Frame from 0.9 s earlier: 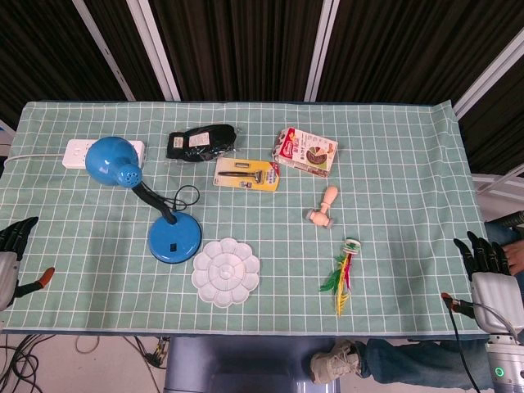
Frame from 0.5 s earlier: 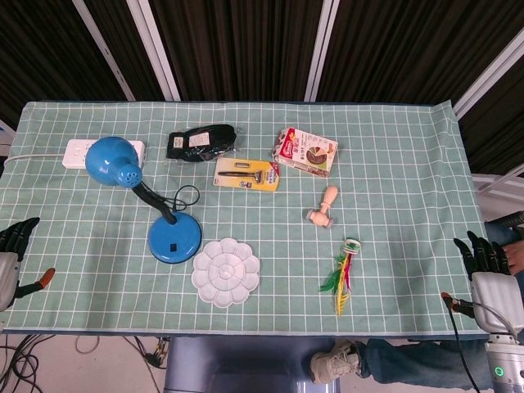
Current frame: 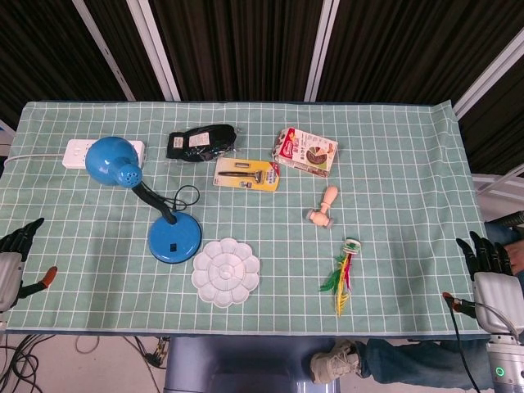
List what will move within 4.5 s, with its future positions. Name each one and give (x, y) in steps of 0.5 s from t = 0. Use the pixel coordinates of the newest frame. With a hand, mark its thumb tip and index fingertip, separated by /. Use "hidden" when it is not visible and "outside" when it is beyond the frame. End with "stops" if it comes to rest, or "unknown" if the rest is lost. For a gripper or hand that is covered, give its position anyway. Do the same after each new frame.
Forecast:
left robot hand: (55, 268)/(43, 219) (100, 265)/(112, 230) (140, 275)/(151, 244) (155, 275)/(167, 247) (158, 274)/(171, 246) (160, 273)/(172, 247) (162, 274)/(173, 248) (162, 275)/(174, 248) (150, 262)/(159, 240) (86, 280)/(81, 235)

